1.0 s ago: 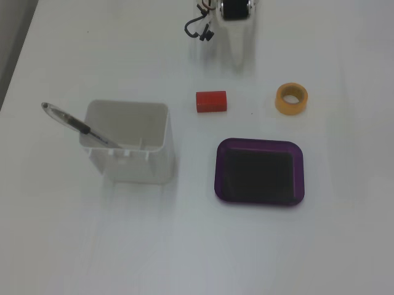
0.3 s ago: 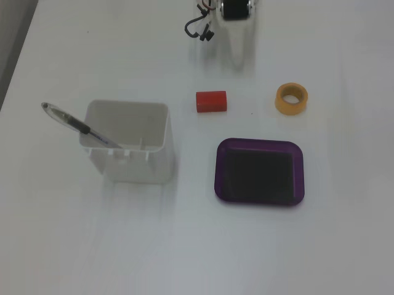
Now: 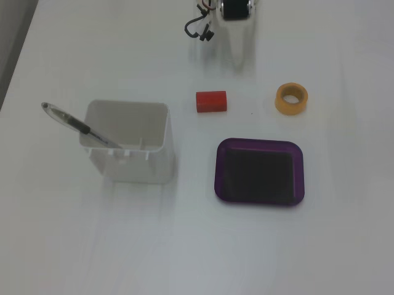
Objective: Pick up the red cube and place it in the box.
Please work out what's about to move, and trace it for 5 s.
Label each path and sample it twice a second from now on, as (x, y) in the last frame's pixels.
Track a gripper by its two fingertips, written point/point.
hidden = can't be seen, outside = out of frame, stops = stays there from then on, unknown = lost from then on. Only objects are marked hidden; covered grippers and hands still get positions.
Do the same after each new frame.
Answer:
red cube: (211, 101) (211, 101) (211, 101) (211, 101) (210, 93) (245, 55) (267, 68) (256, 133) (248, 160) (247, 163) (247, 165)
gripper: (237, 60)/(237, 60) (220, 41)/(220, 41) (209, 63)/(211, 74) (206, 89)/(207, 104) (207, 97)/(208, 101) (232, 50)/(233, 53) (268, 77)/(269, 79) (254, 133)/(254, 136) (245, 157)/(245, 160) (245, 161)/(244, 164) (245, 147)/(244, 160)

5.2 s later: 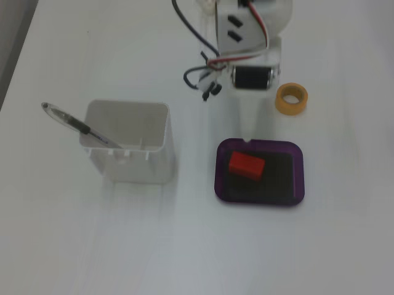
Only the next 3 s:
gripper: (249, 124)/(248, 138) (249, 26)/(247, 34) (242, 32)/(241, 40) (240, 54)/(238, 57) (238, 63)/(237, 68) (237, 59)/(237, 59) (237, 59)/(237, 59)

